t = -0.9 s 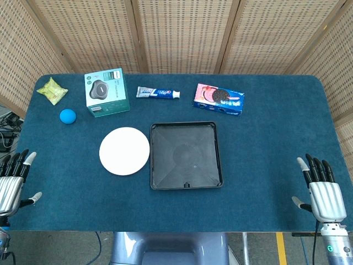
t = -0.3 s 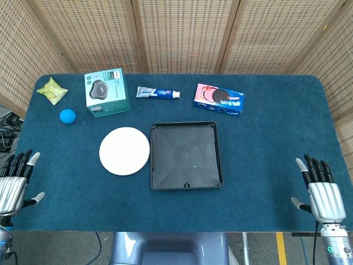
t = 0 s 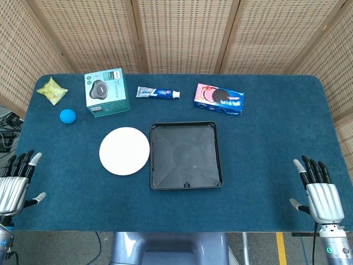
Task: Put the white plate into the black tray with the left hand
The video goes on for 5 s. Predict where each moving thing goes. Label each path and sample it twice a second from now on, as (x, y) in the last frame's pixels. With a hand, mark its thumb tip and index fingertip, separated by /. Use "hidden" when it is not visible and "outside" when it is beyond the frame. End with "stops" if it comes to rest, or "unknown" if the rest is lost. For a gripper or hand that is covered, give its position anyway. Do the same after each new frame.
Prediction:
white round plate: (125, 151) (125, 151) (125, 151) (125, 151) (125, 151) (125, 151) (125, 151) (125, 150) (126, 147) (126, 142) (133, 134)
left robot hand: (45, 193)/(41, 153) (48, 192)/(44, 153) (63, 179)/(64, 156) (85, 170)/(87, 156) (97, 172)/(101, 158) (104, 172)/(109, 159) (108, 171)/(112, 160) (111, 169)/(114, 161) (113, 164)/(115, 159) (115, 155)/(117, 150) (120, 147)/(122, 141)
right robot hand: (290, 199)/(294, 160) (289, 199)/(293, 161) (288, 199)/(292, 161) (289, 198)/(294, 160) (291, 198)/(297, 159) (293, 197)/(301, 158) (294, 197)/(302, 157) (294, 197)/(303, 157) (294, 197)/(302, 157) (294, 197)/(303, 157) (297, 195)/(306, 156)

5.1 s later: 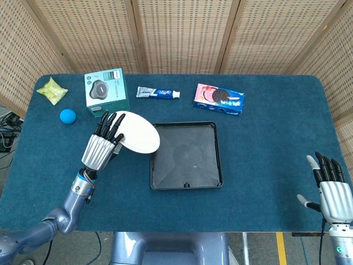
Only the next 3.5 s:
white round plate: (134, 132) (157, 134) (179, 141) (191, 145) (193, 147) (188, 150) stops
left robot hand: (121, 145)/(123, 140) (145, 144)/(148, 139) (170, 149)/(173, 144) (183, 153)/(187, 149) (180, 157)/(189, 148) (162, 160)/(179, 136) (137, 164)/(150, 136) (103, 182)/(110, 146)
right robot hand: (298, 195)/(307, 156) (302, 194)/(313, 155) (307, 193)/(320, 154) (309, 192)/(324, 154) (309, 192)/(323, 154) (305, 194)/(317, 155) (299, 196)/(308, 157) (293, 200)/(299, 160)

